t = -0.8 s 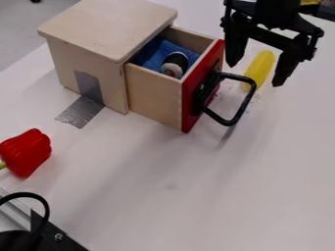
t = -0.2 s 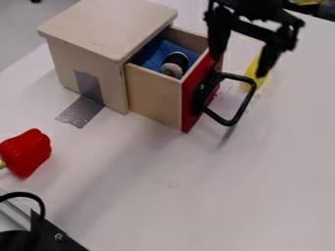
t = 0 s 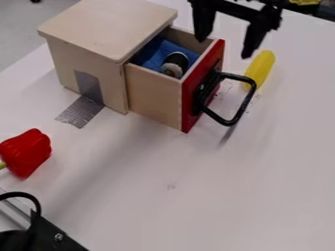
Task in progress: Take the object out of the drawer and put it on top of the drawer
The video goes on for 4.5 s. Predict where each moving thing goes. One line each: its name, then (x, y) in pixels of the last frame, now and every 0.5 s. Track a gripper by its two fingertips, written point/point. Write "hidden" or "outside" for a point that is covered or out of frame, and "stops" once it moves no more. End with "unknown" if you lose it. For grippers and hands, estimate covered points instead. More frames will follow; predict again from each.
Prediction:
toy sushi roll: (175, 66) (175, 66) (175, 66) (176, 66) (177, 66) (169, 51) (154, 28) (139, 5) (119, 15) (103, 30)
black robot gripper: (200, 41)/(244, 58) (161, 21)/(202, 37) (152, 46)/(191, 60) (150, 58)/(189, 71) (158, 59)/(191, 71) (155, 45)/(181, 54) (141, 25)/(167, 30) (127, 4)/(152, 5) (102, 6)/(131, 9) (80, 12)/(114, 17)

